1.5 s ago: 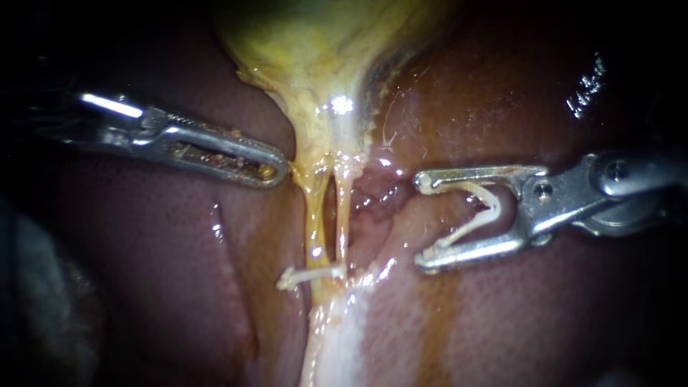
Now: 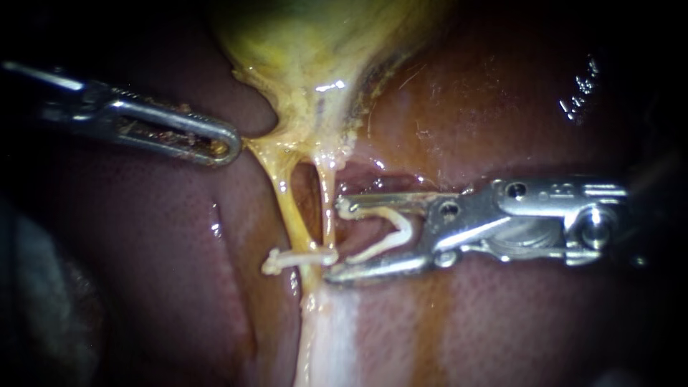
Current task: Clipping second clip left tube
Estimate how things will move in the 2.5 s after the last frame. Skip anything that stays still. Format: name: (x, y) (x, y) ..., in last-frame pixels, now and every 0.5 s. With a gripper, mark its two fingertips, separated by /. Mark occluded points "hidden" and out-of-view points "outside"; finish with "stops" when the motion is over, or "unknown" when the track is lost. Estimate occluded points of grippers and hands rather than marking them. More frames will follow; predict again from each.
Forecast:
white surgical clip: (381, 229) (350, 234) (348, 249) (307, 249) (291, 256) (275, 263)
white surgical clip: (300, 260) (299, 260) (303, 259) (299, 261) (290, 267) (282, 273)
right gripper: (338, 203)/(325, 276) (310, 212)/(295, 281) (313, 228)/(300, 290) (270, 229)/(261, 289) (252, 245)/(246, 285) (234, 260)/(231, 282)

